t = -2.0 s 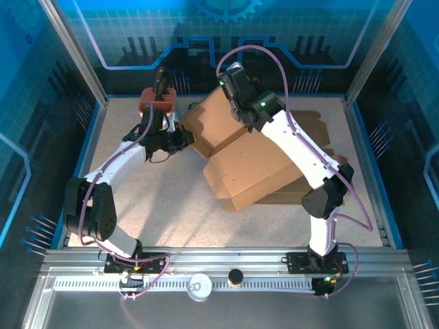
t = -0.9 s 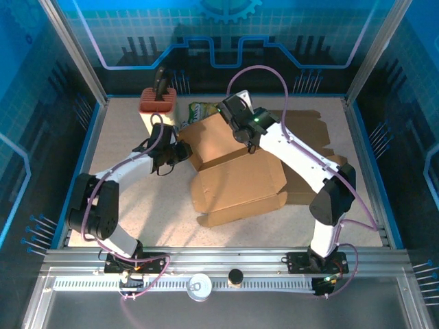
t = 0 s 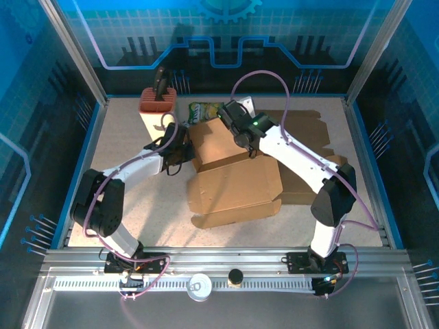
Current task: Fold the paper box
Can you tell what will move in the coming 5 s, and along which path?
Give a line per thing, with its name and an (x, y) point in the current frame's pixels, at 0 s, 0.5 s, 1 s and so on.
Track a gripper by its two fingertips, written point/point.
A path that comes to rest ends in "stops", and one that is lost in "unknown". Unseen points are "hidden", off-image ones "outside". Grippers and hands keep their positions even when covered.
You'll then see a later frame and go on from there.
brown cardboard box with lid: (233, 173) (233, 172) (238, 170) (248, 155) (254, 148) (251, 150) (245, 150) (243, 148) (228, 147) (223, 147) (224, 148)
robot's left gripper: (190, 153)/(190, 152) (186, 151)/(197, 147) (200, 162)/(211, 160) (202, 187)/(214, 188) (186, 199)/(198, 198) (218, 198)/(230, 198) (220, 190)/(233, 190) (225, 183)/(225, 183) (202, 168)/(202, 168) (193, 167)/(193, 167) (192, 167)/(192, 168)
robot's right gripper: (257, 126)/(257, 126) (269, 132)/(269, 132) (288, 146)/(288, 146) (304, 162)/(304, 162) (294, 188)/(294, 188) (283, 197)/(283, 197) (279, 194)/(279, 194) (277, 191)/(277, 196) (278, 170)/(283, 190) (263, 137)/(279, 153) (217, 114)/(235, 125)

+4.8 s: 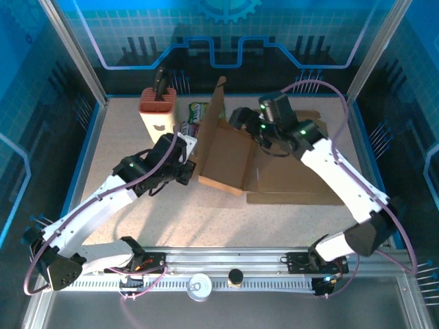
brown cardboard box with lid: (222, 147) (227, 151) (230, 148) (232, 146) (240, 147) (265, 174) (258, 176) (252, 178) (251, 177) (243, 169) (229, 163)
flat cardboard box blank: (291, 158) (291, 158) (295, 158) stops
robot's left gripper: (189, 165)/(190, 166) (191, 166)/(191, 166) (184, 159)/(197, 167) (175, 166)/(191, 172) (171, 168)/(188, 173) (169, 167)/(186, 172) (174, 171)/(190, 176) (190, 169)/(205, 178) (197, 158)/(209, 167) (203, 159)/(203, 159) (186, 161)/(186, 161)
robot's right gripper: (234, 121)/(254, 133) (215, 117)/(225, 124) (232, 128)/(232, 128) (255, 132)/(255, 132) (257, 121)/(257, 121) (274, 131)/(274, 131) (267, 143)/(267, 143) (255, 144)/(255, 144) (252, 143)/(252, 143) (245, 133)/(248, 139) (277, 111)/(293, 112)

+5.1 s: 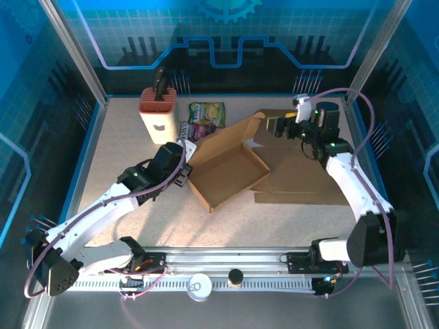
brown cardboard box with lid: (226, 162) (217, 161) (212, 160) (210, 159) (202, 160) (194, 165) (196, 170) (197, 174) (199, 177) stops
robot's left gripper: (182, 162)/(182, 162) (167, 163)/(167, 163) (165, 162)/(165, 162) (163, 162)/(163, 162) (154, 153)/(154, 153) (154, 156)/(155, 156) (157, 163)/(157, 163) (159, 167)/(159, 167) (160, 171)/(160, 171) stops
robot's right gripper: (269, 120)/(286, 116) (242, 134)/(254, 124) (234, 128)/(244, 116) (232, 124)/(234, 121) (229, 132)/(229, 132) (224, 143)/(224, 143) (226, 146)/(226, 146) (230, 151)/(230, 151) (230, 156)/(233, 155) (227, 162)/(238, 156) (230, 174)/(242, 166)

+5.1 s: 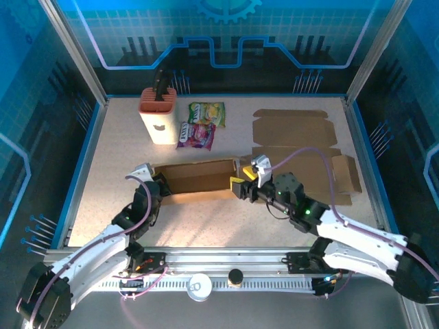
brown cardboard box with lid: (197, 180) (196, 182) (195, 185) (194, 183) (195, 175) (197, 171) (199, 169) (197, 170) stops
robot's left gripper: (160, 174)/(160, 174) (159, 174)/(159, 174) (158, 175)/(158, 175) (158, 175)/(158, 175) (152, 184)/(163, 179) (146, 184)/(161, 175) (149, 183)/(164, 175) (158, 185)/(168, 179) (161, 186)/(166, 182) (162, 184)/(164, 182) (160, 183)/(161, 183)
robot's right gripper: (232, 178)/(244, 170) (228, 175)/(237, 178) (208, 160)/(214, 170) (209, 164)/(211, 167) (211, 172)/(211, 172) (214, 172)/(214, 172) (219, 179)/(219, 179) (220, 180)/(220, 181) (220, 181)/(225, 187) (235, 153)/(247, 161) (230, 149)/(243, 153)

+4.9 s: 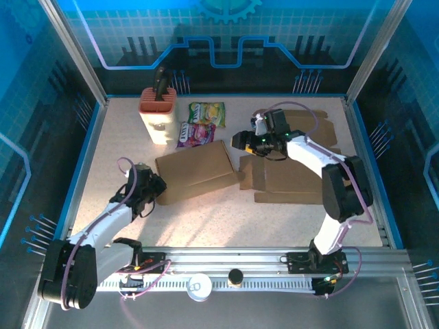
brown cardboard box with lid: (196, 171) (192, 168) (190, 165) (189, 163) (191, 158) (198, 155) (207, 164) (209, 165) stops
robot's left gripper: (160, 184)/(161, 183) (158, 184)/(158, 184) (157, 184)/(157, 184) (155, 184)/(156, 183) (154, 179)/(162, 174) (199, 170)/(212, 182) (202, 167)/(209, 182) (206, 165)/(212, 179) (210, 168)/(213, 177) (208, 172)/(210, 179) (206, 170)/(212, 185)
robot's right gripper: (232, 145)/(245, 149) (225, 156)/(238, 159) (216, 159)/(226, 163) (211, 154)/(217, 158) (217, 154)/(220, 159) (230, 150)/(233, 160) (235, 157)/(238, 167) (237, 158)/(240, 168) (238, 157)/(242, 168) (242, 152)/(244, 167) (243, 156)/(244, 167)

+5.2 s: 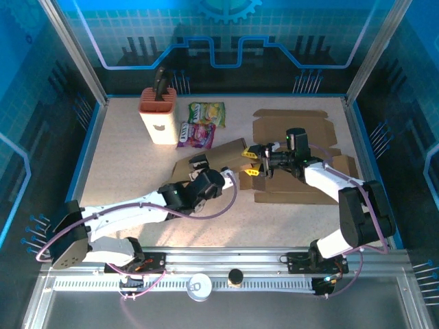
brown cardboard box with lid: (210, 166) (210, 166) (210, 169) (204, 187) (202, 195) (201, 193) (199, 191) (204, 194) (211, 198) (214, 199) (215, 199)
robot's left gripper: (205, 159)/(214, 181) (209, 158)/(214, 174) (209, 165)/(213, 175) (204, 187)/(207, 199) (204, 188)/(209, 202) (201, 184)/(206, 198) (204, 183)/(207, 193) (205, 187)/(208, 196) (216, 193)/(217, 203) (220, 193)/(220, 203) (221, 193)/(221, 203)
robot's right gripper: (243, 156)/(244, 167) (243, 155)/(244, 166) (250, 147)/(251, 163) (274, 154)/(278, 165) (245, 189)/(255, 199) (233, 177)/(242, 188) (233, 177)/(240, 185) (256, 156)/(265, 155) (257, 176)/(267, 171) (259, 182)/(269, 178) (257, 185)/(265, 181)

